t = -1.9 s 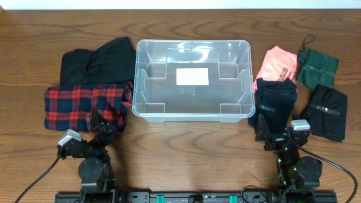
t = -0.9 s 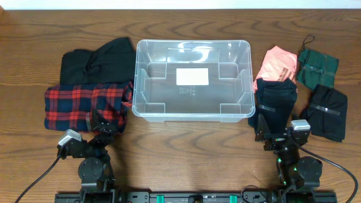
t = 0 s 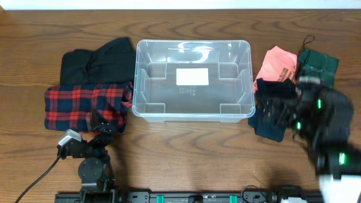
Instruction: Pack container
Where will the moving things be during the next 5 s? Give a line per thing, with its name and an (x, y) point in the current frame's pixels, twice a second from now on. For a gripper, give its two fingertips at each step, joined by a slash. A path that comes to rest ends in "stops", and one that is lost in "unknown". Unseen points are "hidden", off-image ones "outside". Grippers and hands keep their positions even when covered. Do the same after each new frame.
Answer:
dark navy taped clothing bundle: (273, 109) (273, 109) (273, 109) (265, 83) (246, 64) (178, 74) (165, 79) stops
small black taped clothing bundle: (324, 113) (324, 113) (324, 113) (324, 113) (324, 113) (324, 113) (324, 113) (324, 113) (324, 113) (322, 111) (324, 104)
right gripper: (261, 114)/(267, 97) (281, 98)/(288, 81) (276, 101)/(280, 90) (271, 87)/(274, 77) (254, 75)/(255, 68) (185, 77)/(186, 70) (207, 69)/(206, 58) (289, 85)/(282, 70) (341, 115)/(334, 101) (336, 121)/(334, 112) (337, 112)/(336, 105)

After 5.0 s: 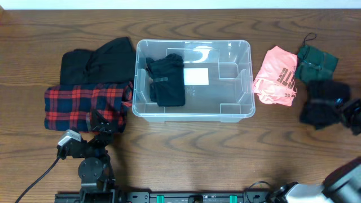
small black taped clothing bundle: (324, 104) (259, 58) (193, 67) (197, 83) stops
pink folded shirt: (276, 77) (276, 77) (276, 77) (276, 77) (276, 77) (276, 77) (272, 73) (284, 52) (224, 74) (226, 85) (226, 85)
right gripper: (337, 112)/(336, 105) (276, 77)/(278, 69) (207, 74)/(209, 67) (213, 81)/(212, 66) (295, 77)/(298, 61) (294, 94)/(291, 80) (280, 83)/(278, 78) (288, 63)/(287, 56) (226, 78)/(224, 72) (243, 78)/(240, 63) (312, 75)/(316, 60)

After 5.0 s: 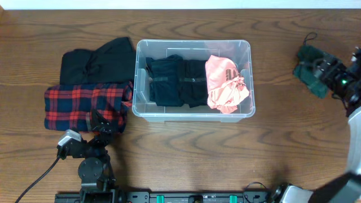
green taped clothing bundle: (316, 69) (316, 69) (312, 67) (287, 53) (230, 52) (175, 73) (168, 84) stops
left gripper: (94, 110)/(117, 125) (94, 110)/(117, 125) (94, 110)/(117, 125) (94, 110)/(117, 125) (94, 110)/(117, 125) (94, 110)/(117, 125) (94, 110)/(117, 125) (95, 110)/(117, 125) (96, 109)/(118, 124) (81, 105)/(101, 121) (65, 100)/(83, 117)
right gripper: (312, 75)/(316, 60) (319, 83)/(319, 72) (320, 86)/(318, 78) (300, 70)/(298, 62) (246, 64)/(244, 56) (182, 79)/(183, 72) (217, 74)/(217, 62) (280, 77)/(277, 62) (330, 94)/(327, 83) stops

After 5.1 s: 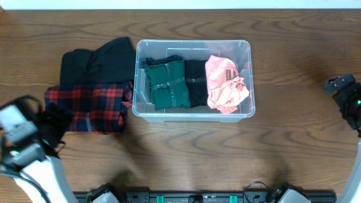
red and navy plaid shirt: (87, 108) (87, 108) (87, 108) (93, 109) (67, 103) (131, 60) (174, 51) (223, 63) (204, 81) (197, 82) (197, 82)
left gripper: (53, 104)/(72, 117) (44, 118)/(49, 148) (52, 109)/(60, 135) (63, 117)/(67, 125) (53, 96)/(55, 103) (97, 64)/(104, 68) (176, 40)/(181, 46) (214, 59)/(219, 65) (202, 72)/(212, 81) (157, 67)/(177, 83) (78, 63)/(88, 83)

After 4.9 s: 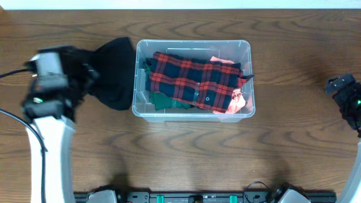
large black folded garment: (101, 74) (101, 74) (101, 74) (93, 75) (79, 77) (160, 63) (221, 52) (210, 72) (206, 74) (204, 74) (202, 76)
left gripper: (83, 59)/(96, 76) (58, 79)/(56, 109) (69, 80)/(70, 93) (71, 79)/(74, 84) (67, 75)/(71, 81) (139, 60)/(144, 66) (206, 53)/(212, 59) (208, 68)/(214, 75) (179, 74)/(197, 90) (176, 61)/(201, 77) (170, 60)/(196, 70)

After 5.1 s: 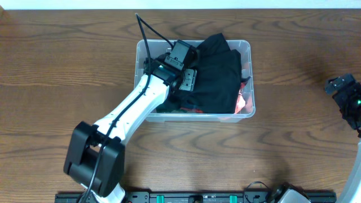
left gripper: (168, 61)/(195, 69) (106, 75)/(144, 79) (72, 118)/(113, 120) (68, 130)/(108, 129) (71, 131)/(108, 127) (77, 132)/(112, 127) (90, 133)/(122, 129) (95, 133)/(127, 131) stops
right gripper: (330, 94)/(327, 83) (330, 94)/(327, 83) (330, 94)/(327, 83) (330, 94)/(327, 83) (330, 94)/(327, 83) (330, 94)/(327, 83) (330, 94)/(327, 83) (330, 94)/(327, 83) (330, 94)/(327, 83) (315, 94)/(314, 81) (292, 93)/(295, 78)

